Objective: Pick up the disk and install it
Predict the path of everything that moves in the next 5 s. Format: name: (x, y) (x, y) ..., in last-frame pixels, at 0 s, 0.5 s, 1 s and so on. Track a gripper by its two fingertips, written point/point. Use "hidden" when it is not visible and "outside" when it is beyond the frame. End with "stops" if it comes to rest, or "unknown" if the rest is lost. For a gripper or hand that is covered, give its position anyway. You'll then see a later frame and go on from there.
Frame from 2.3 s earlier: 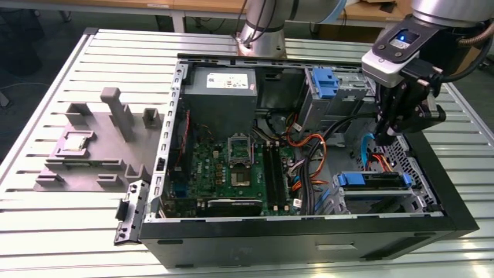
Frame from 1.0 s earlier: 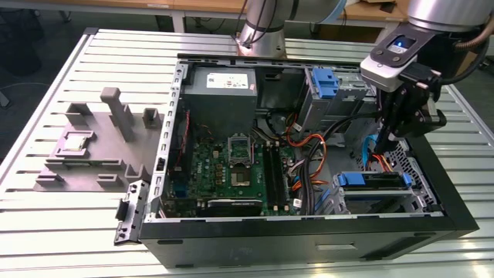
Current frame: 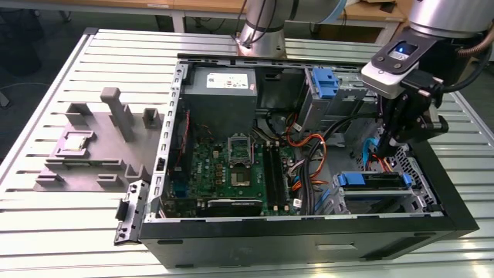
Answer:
gripper: (387, 154)/(385, 151) (386, 155)/(384, 152) (382, 153)/(381, 151) (383, 155)/(381, 152) (384, 160)/(382, 157) (385, 162)/(383, 159) (383, 164)/(382, 161) (383, 165)/(382, 161) (385, 168)/(383, 165) stops

